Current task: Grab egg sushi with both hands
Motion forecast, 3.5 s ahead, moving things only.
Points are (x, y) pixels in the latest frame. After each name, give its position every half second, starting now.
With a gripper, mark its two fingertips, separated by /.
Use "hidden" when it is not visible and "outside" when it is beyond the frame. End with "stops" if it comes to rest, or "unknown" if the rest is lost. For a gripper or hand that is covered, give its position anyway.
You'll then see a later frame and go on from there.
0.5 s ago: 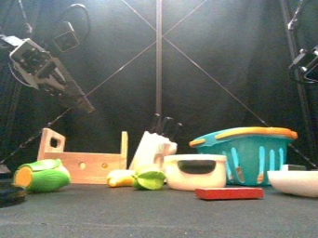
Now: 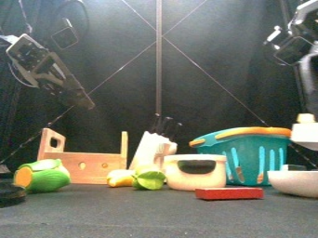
toy egg sushi: (315, 133) (250, 123) (186, 113) (183, 116) (181, 119) stops
left gripper: (92, 107)/(85, 107) (119, 108)/(112, 109) (146, 109)/(138, 111) (156, 106)/(149, 117) (164, 104)/(157, 121) (165, 107)/(159, 121) (166, 111)/(161, 122) (167, 113)/(162, 122)
right gripper: outside outside (181, 101)/(190, 106) (177, 104)/(187, 109) (175, 107)/(184, 111) stops

